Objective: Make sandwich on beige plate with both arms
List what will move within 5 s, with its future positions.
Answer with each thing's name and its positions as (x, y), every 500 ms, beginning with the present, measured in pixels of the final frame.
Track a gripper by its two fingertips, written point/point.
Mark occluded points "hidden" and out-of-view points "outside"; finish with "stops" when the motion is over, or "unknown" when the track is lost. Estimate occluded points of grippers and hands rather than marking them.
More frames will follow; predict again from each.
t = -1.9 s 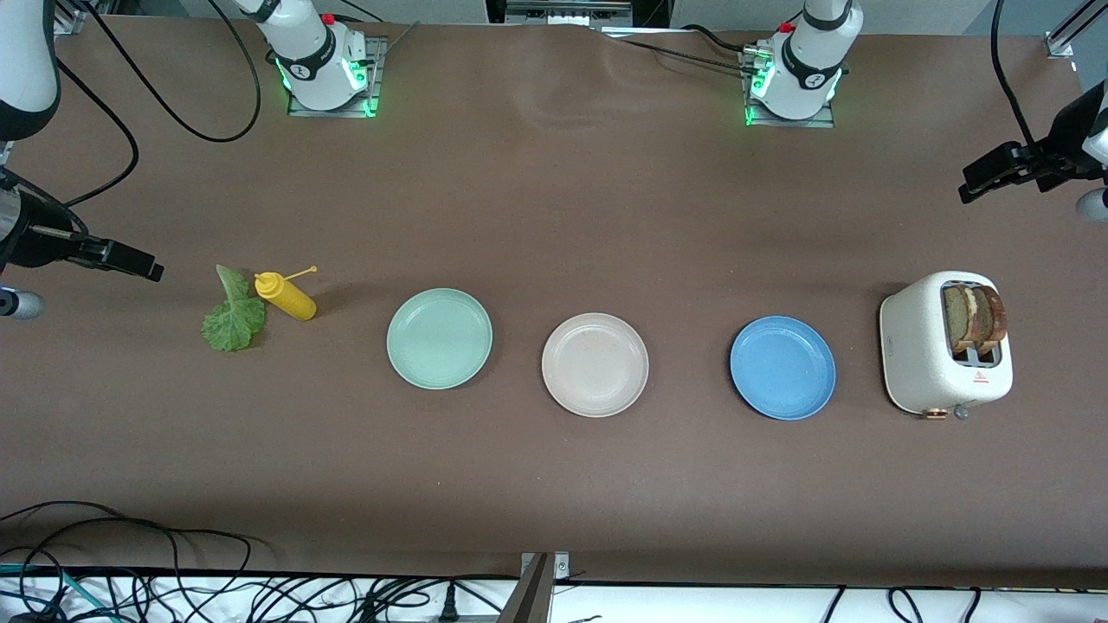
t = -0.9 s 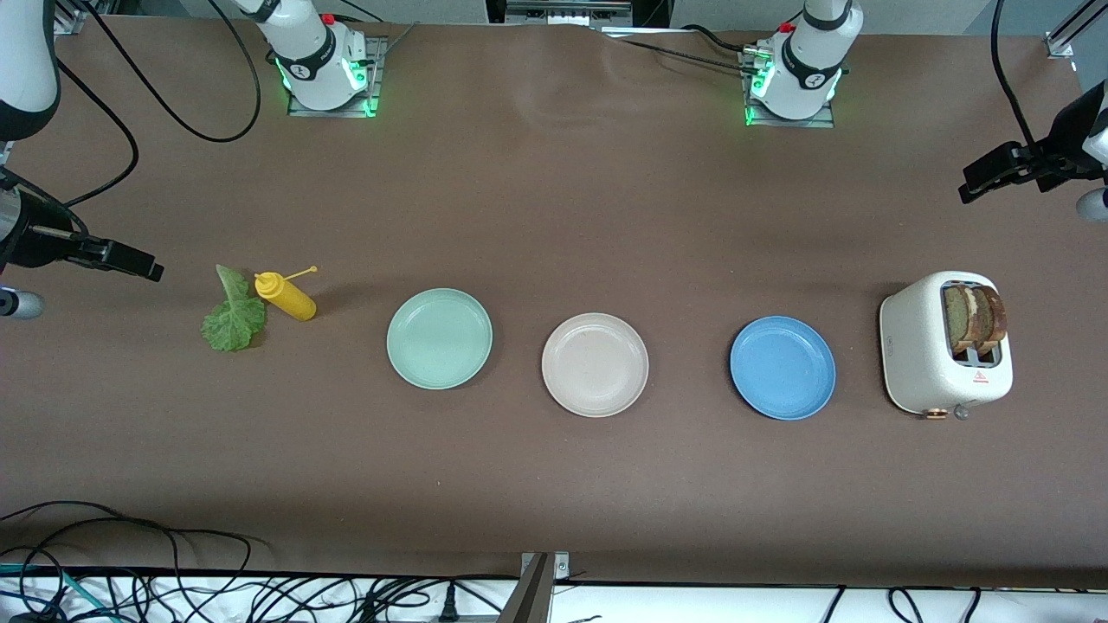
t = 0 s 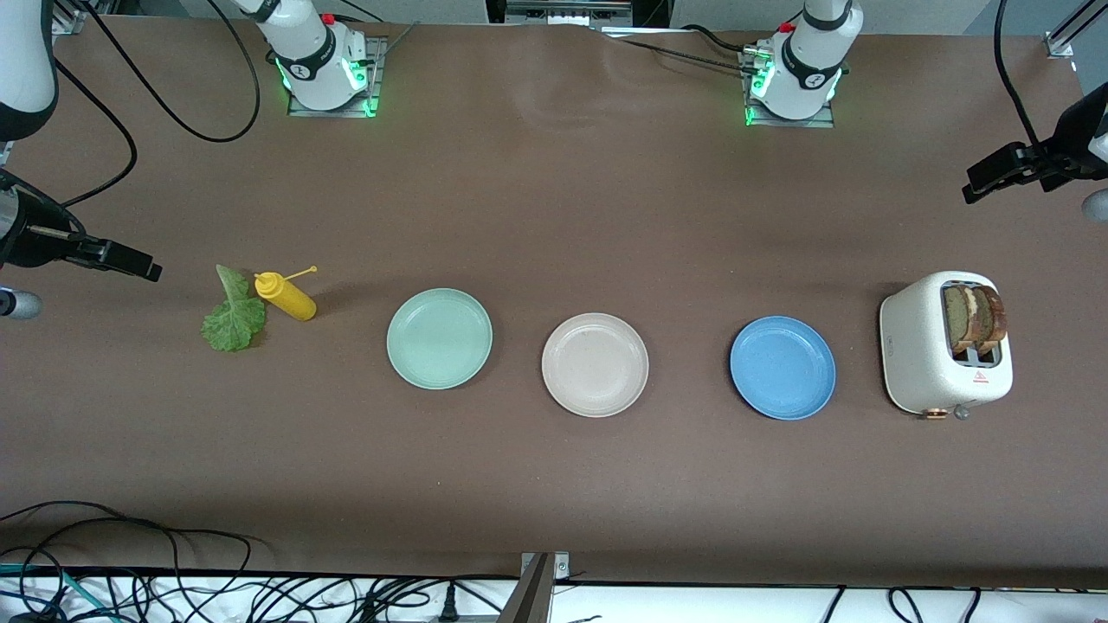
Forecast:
robot's left gripper: (968, 195)/(1040, 185) (971, 195)/(1042, 185) (976, 196)/(1048, 184) (978, 219)/(1046, 206) (960, 252)/(1023, 239) (960, 294)/(1024, 291) (952, 316)/(1010, 315) (933, 317)/(988, 315) (927, 314)/(977, 312) (945, 304)/(958, 303) (962, 289)/(970, 288)

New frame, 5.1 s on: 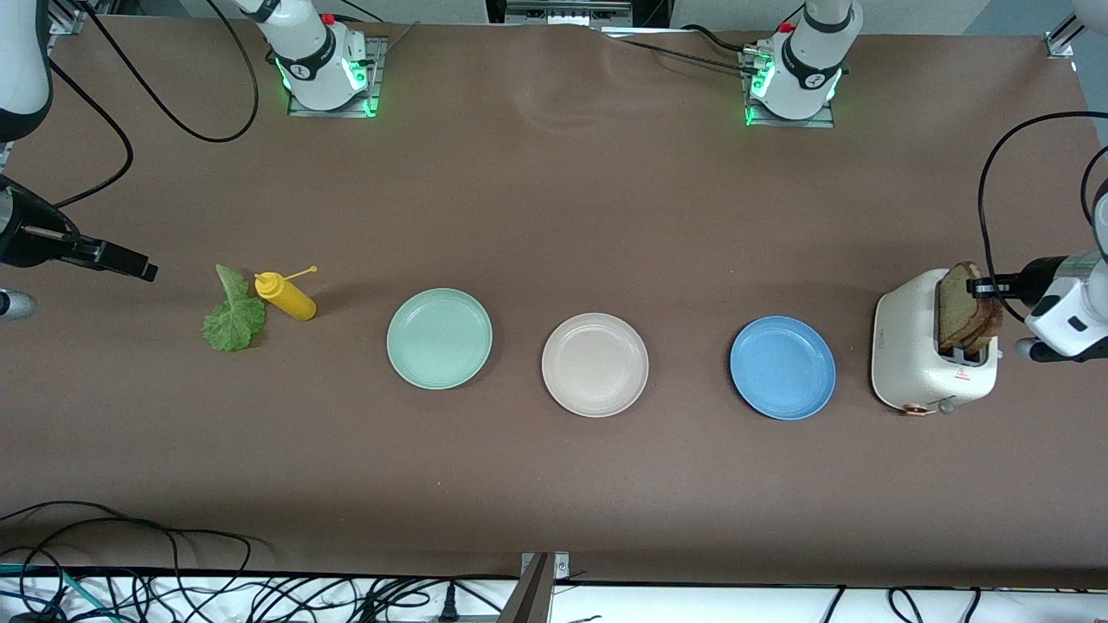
light brown bread slice: (952, 308) (950, 305) (949, 302) (942, 300) (826, 313) (710, 327) (603, 340) (588, 350) stops
robot's left gripper: (971, 285)/(978, 285) (989, 280)/(994, 279) (1020, 267)/(1026, 267) (956, 275)/(961, 275) (792, 289)/(796, 289) (659, 309)/(663, 309) (612, 322)/(615, 321) (598, 332)/(601, 332) (585, 335)/(589, 335) (588, 338)/(593, 337) (618, 371)/(643, 365)

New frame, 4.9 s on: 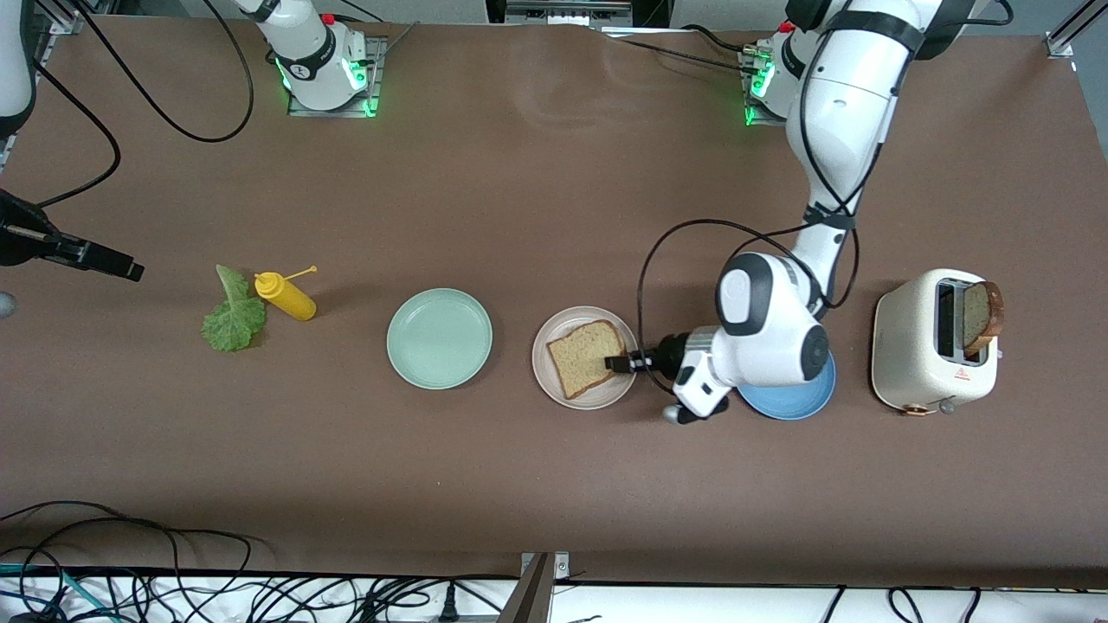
green lettuce leaf: (234, 313) (234, 313) (234, 313) (234, 313) (234, 313) (234, 314) (235, 315) (206, 317) (174, 318) (304, 338) (448, 359)
robot's left gripper: (607, 362)/(628, 358) (704, 407)/(740, 398) (839, 356)/(888, 352) (945, 250)/(1012, 245) (941, 196)/(1011, 193) stops
robot's right gripper: (79, 259)/(137, 274) (87, 261)/(144, 277) (115, 271)/(170, 287) (172, 292)/(220, 305) (205, 292)/(249, 303) (213, 290)/(254, 301) (232, 296)/(244, 299) (221, 302)/(227, 304) (168, 294)/(174, 296) (243, 311)/(250, 311) (422, 343)/(428, 341)

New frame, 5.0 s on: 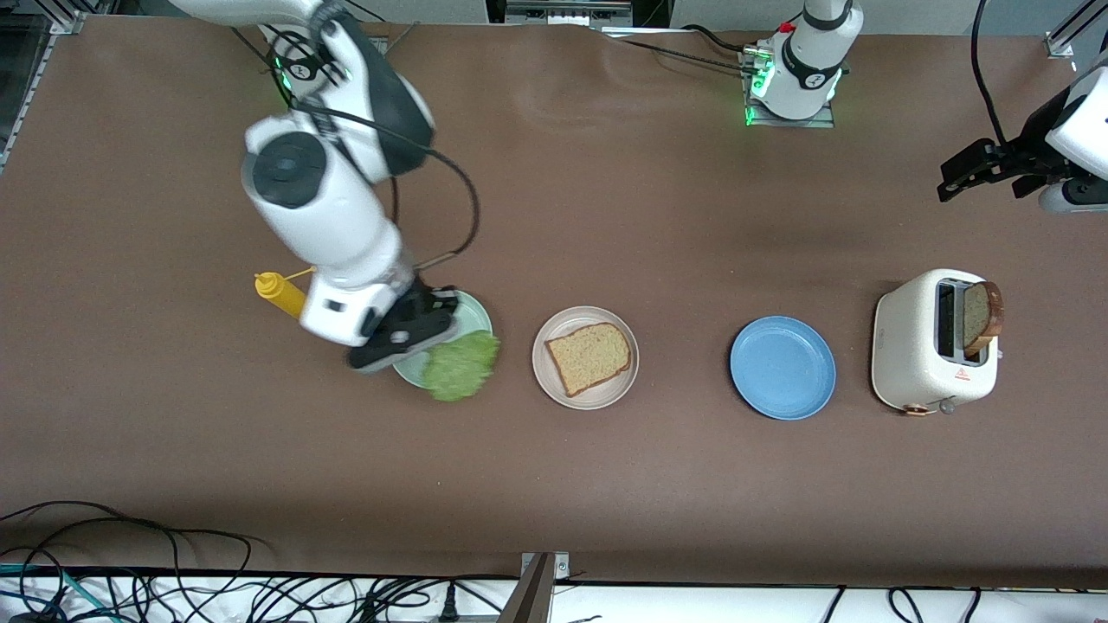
green lettuce leaf: (454, 360) (575, 354) (589, 353) (591, 354) (593, 362) stops
robot's right gripper: (429, 344)/(435, 341) (555, 351)/(560, 348) (564, 353)/(568, 349) (565, 355)/(569, 352) (566, 357)/(576, 346) (555, 366)/(585, 335) (540, 383)/(575, 348) (423, 360)/(472, 327) (223, 354)/(291, 331) (139, 347)/(212, 334) (139, 342)/(202, 330)

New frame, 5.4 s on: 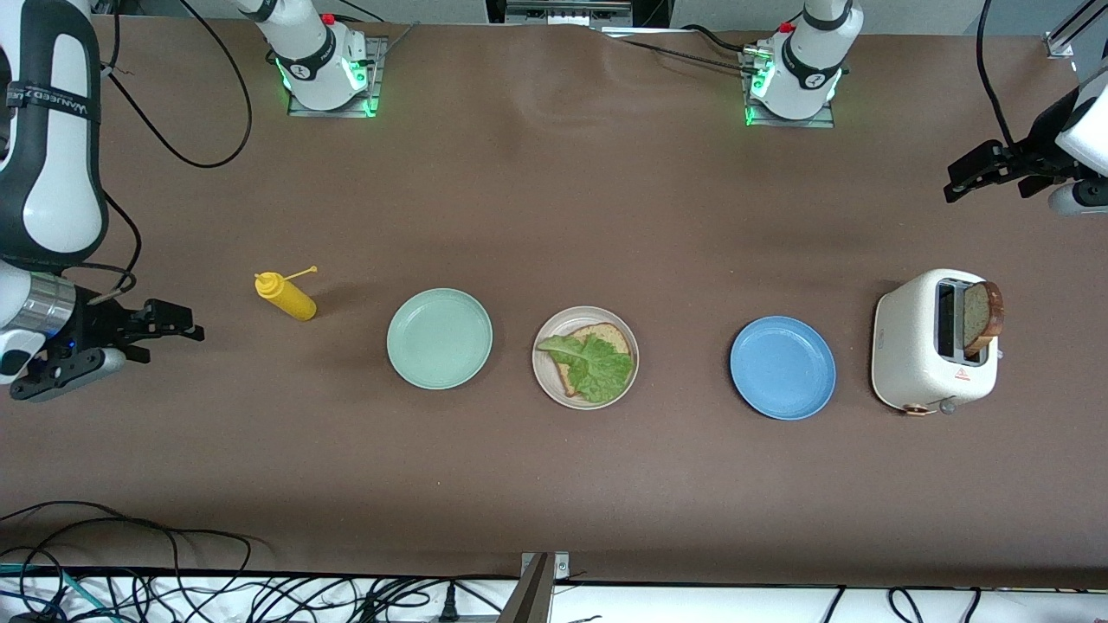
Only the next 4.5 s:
yellow mustard bottle: (286, 296) (286, 296) (286, 296) (286, 296) (286, 297) (287, 299) (293, 311) (317, 339) (351, 350) (412, 343)
robot's left gripper: (949, 195)/(1018, 191) (953, 195)/(1022, 190) (950, 207)/(1017, 202) (962, 213)/(1028, 205) stops
robot's right gripper: (149, 355)/(199, 335) (185, 339)/(218, 305) (199, 324)/(223, 281) (239, 317)/(257, 274) (272, 318)/(286, 275) (291, 319)/(302, 283) (303, 326)/(308, 311) (327, 349)/(330, 341) (355, 362)/(357, 355) (421, 355)/(423, 347)

